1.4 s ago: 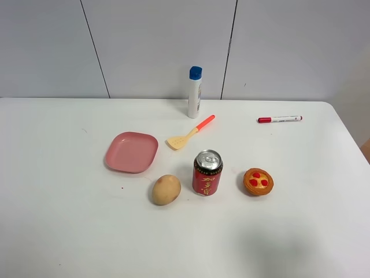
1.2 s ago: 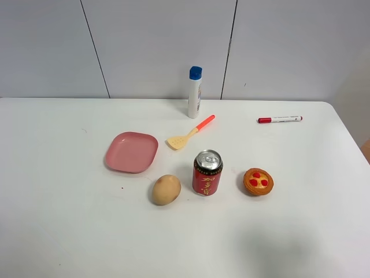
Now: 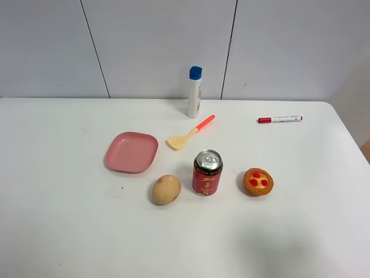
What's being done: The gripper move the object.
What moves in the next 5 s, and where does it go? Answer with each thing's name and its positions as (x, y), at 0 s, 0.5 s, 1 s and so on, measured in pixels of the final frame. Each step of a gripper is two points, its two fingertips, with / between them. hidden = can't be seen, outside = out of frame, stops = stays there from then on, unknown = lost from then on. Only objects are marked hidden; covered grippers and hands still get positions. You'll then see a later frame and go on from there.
tan potato: (166, 189) (166, 189) (166, 189) (166, 189) (166, 189) (166, 189) (166, 189) (166, 189) (168, 191) (169, 190) (160, 159)
black robot gripper: outside (51, 158)/(52, 147) (108, 180)/(113, 169) (153, 188)/(160, 179) (168, 192)/(176, 181) (172, 197)/(180, 184) (171, 205)/(179, 189) (174, 207)/(167, 186) (177, 204)/(161, 185) (178, 200)/(161, 183) (169, 170)/(154, 153)

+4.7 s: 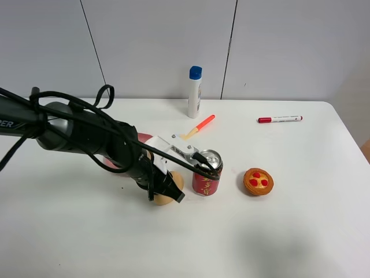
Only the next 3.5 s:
tan potato: (169, 188) (153, 143) (133, 138) (134, 149) stops
black robot gripper: (178, 198)/(161, 181) (162, 153)/(148, 136) (143, 145)/(128, 133) (143, 149)/(133, 135) (125, 115)/(119, 103) (66, 85)/(68, 74) outside outside

